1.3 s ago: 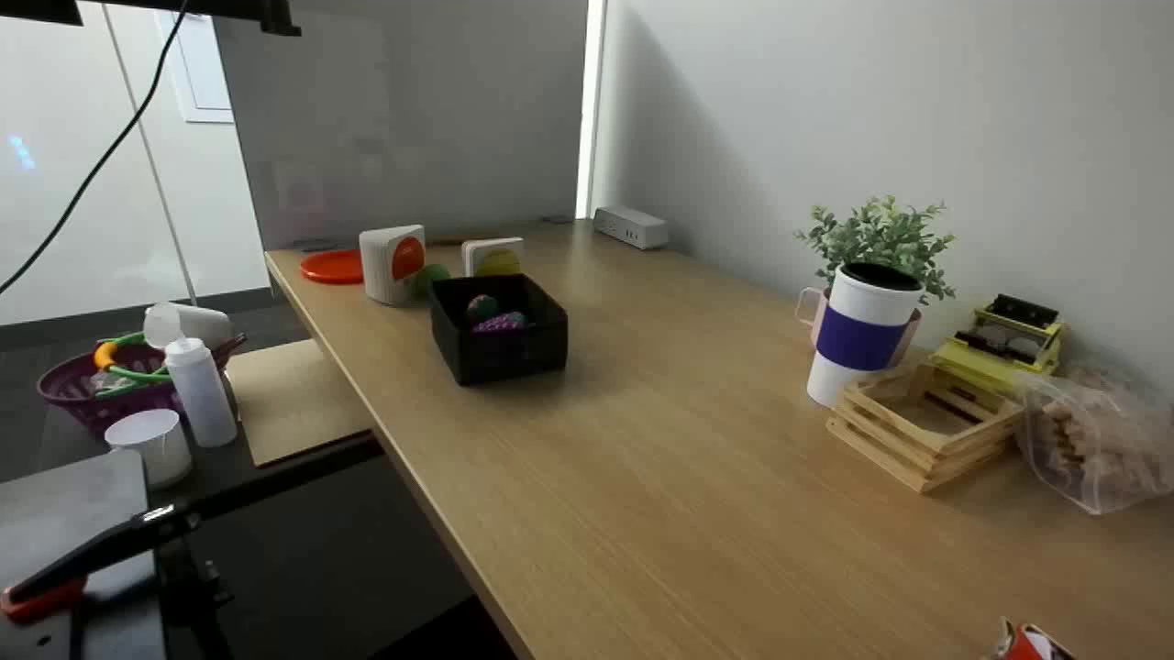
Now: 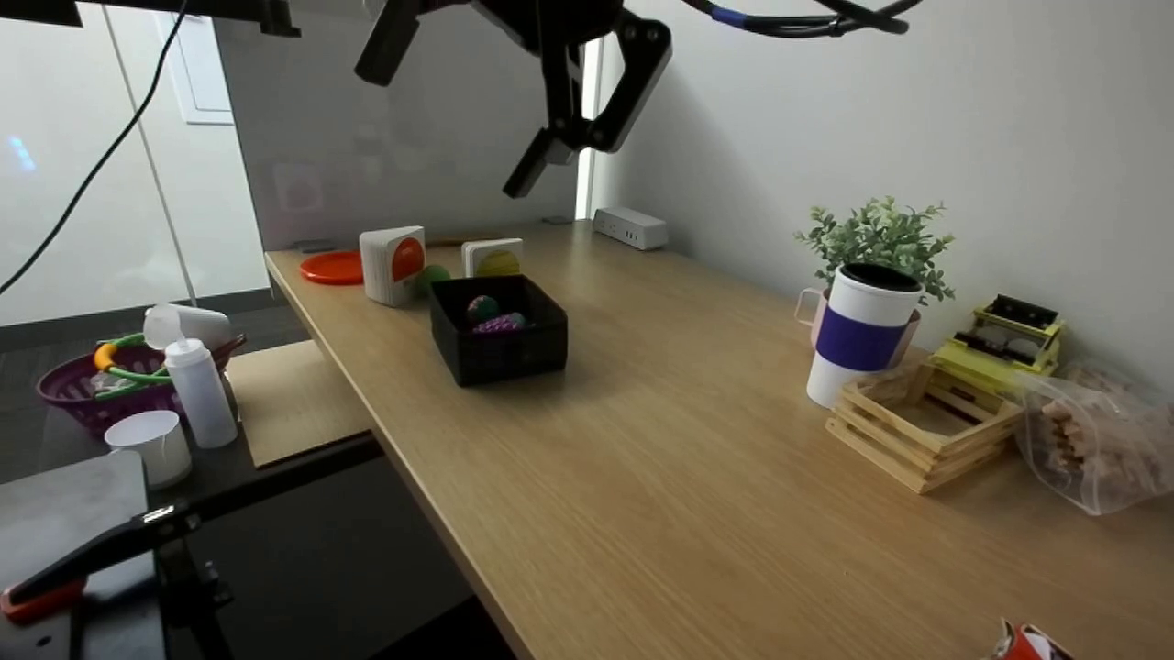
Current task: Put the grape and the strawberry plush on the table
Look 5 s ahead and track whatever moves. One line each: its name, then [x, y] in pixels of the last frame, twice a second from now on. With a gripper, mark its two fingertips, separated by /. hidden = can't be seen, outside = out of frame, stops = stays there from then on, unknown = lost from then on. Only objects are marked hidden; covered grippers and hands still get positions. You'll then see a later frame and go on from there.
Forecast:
gripper: [515, 193]/[380, 88] [537, 169]/[412, 71] [579, 179]/[493, 124] [579, 182]/[495, 129] [562, 178]/[482, 128] [540, 196]/[475, 153] [553, 252]/[498, 217] [552, 253]/[498, 220] [531, 282]/[480, 248] [525, 302]/[476, 271] [536, 310]/[486, 282]

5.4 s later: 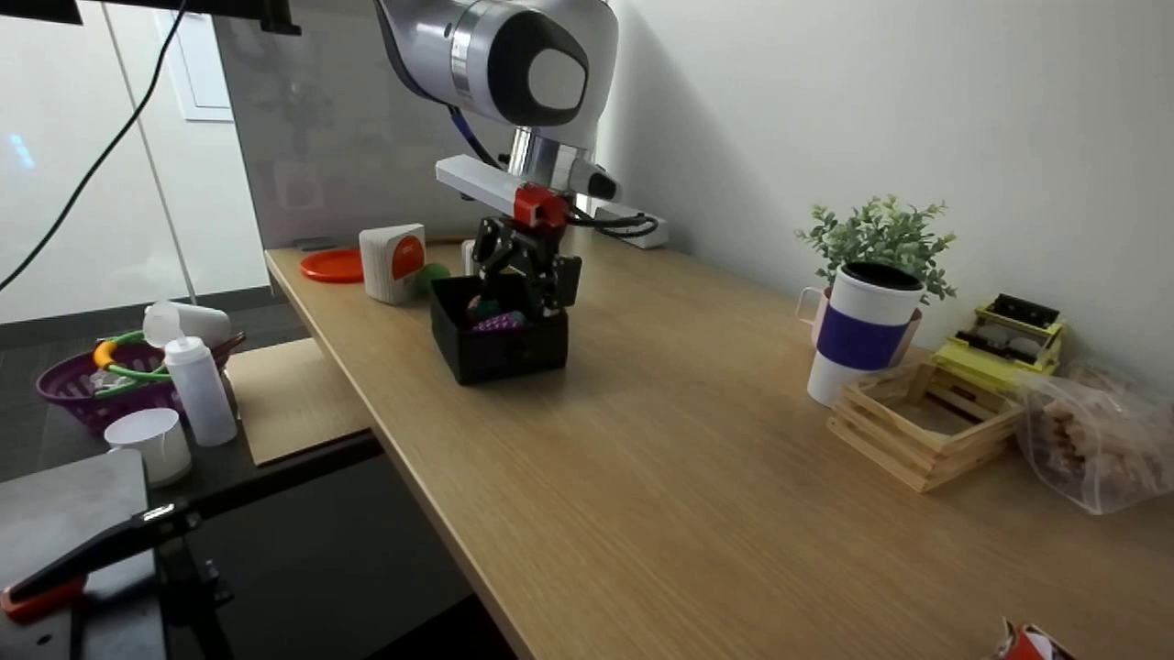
purple grape plush: [501, 326] [502, 326] [503, 326] [504, 323] [504, 319] [507, 290] [519, 260] [540, 278] [542, 320] [527, 365] [517, 385]
gripper: [538, 331]/[489, 302] [540, 342]/[493, 312] [535, 336]/[500, 315] [533, 332]/[506, 317] [536, 320]/[508, 308] [539, 279]/[511, 271] [551, 253]/[522, 247] [575, 271]/[546, 263] [579, 318]/[552, 302] [561, 376]/[538, 353] [548, 397]/[526, 371]

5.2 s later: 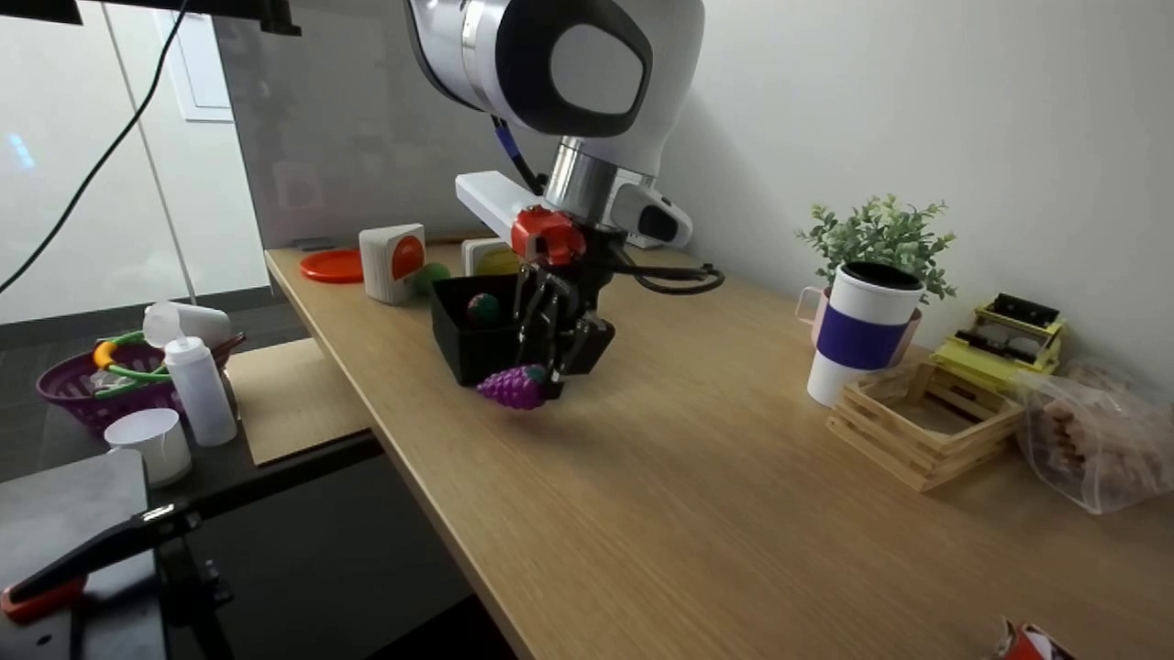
gripper: [548, 397]/[526, 370] [560, 397]/[521, 353] [562, 348]/[516, 315] [551, 278]/[501, 263] [547, 259]/[494, 247] [555, 275]/[501, 264] [535, 285]/[482, 271] [510, 281]/[458, 266] [507, 291]/[451, 276] [510, 305]/[451, 289] [522, 314]/[461, 298]

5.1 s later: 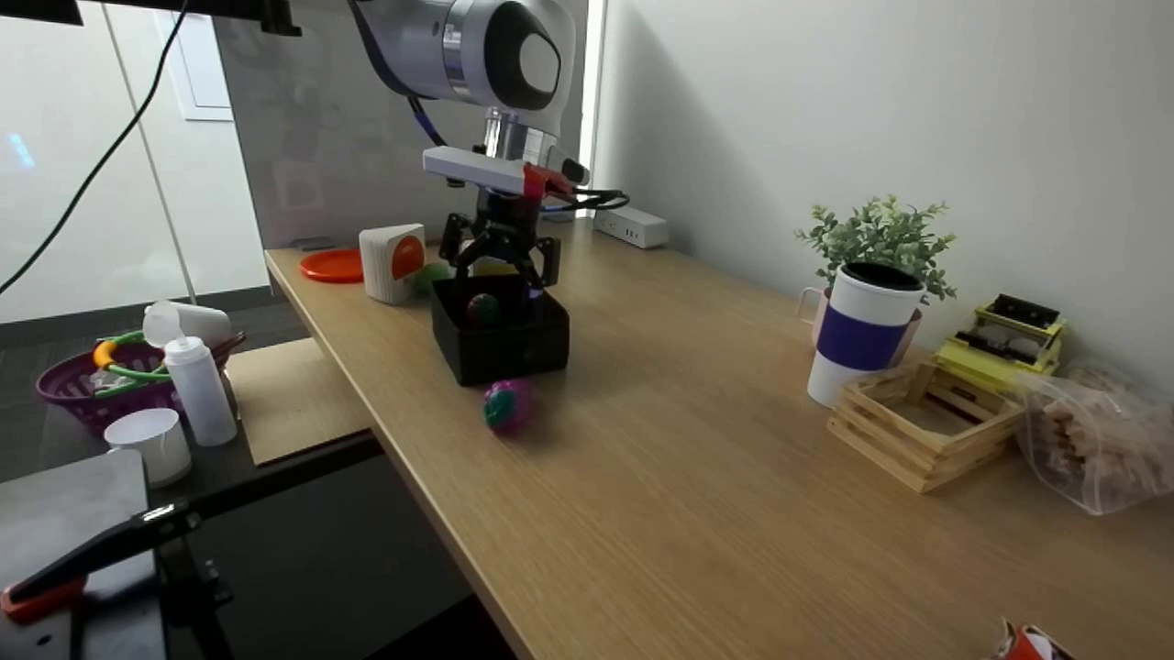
red and green strawberry plush: [482, 310] [482, 310] [482, 310] [490, 310] [495, 312] [495, 310] [494, 291] [502, 273] [514, 259] [533, 275] [533, 309]
gripper: [523, 314]/[462, 298] [525, 312]/[465, 295] [525, 316]/[466, 299] [521, 316]/[477, 304] [517, 315]/[488, 307] [516, 314]/[488, 306] [515, 295]/[487, 287] [522, 263]/[493, 257] [533, 253]/[503, 247] [561, 277]/[531, 268] [560, 318]/[531, 303]

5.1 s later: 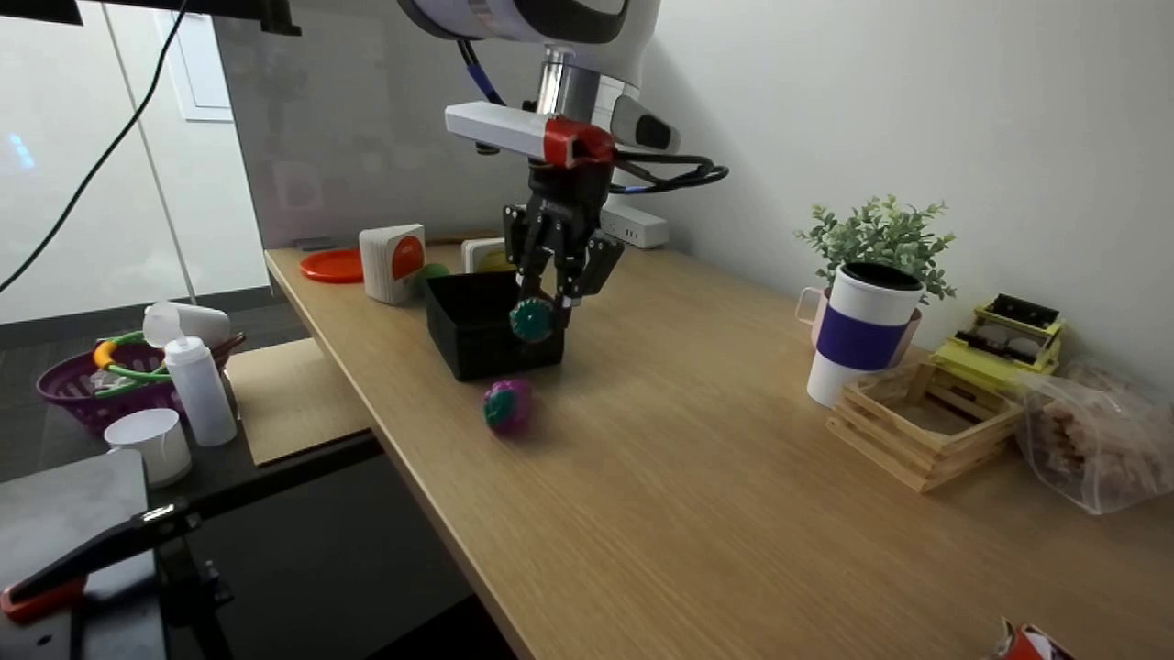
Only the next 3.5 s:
red and green strawberry plush: [532, 319] [550, 340] [569, 361] stops
gripper: [558, 327]/[529, 312] [572, 349]/[545, 337] [590, 364]/[568, 352] [604, 372]/[584, 359] [616, 368]/[585, 349] [622, 297]/[583, 292] [558, 239]/[520, 244] [561, 243]/[523, 247]

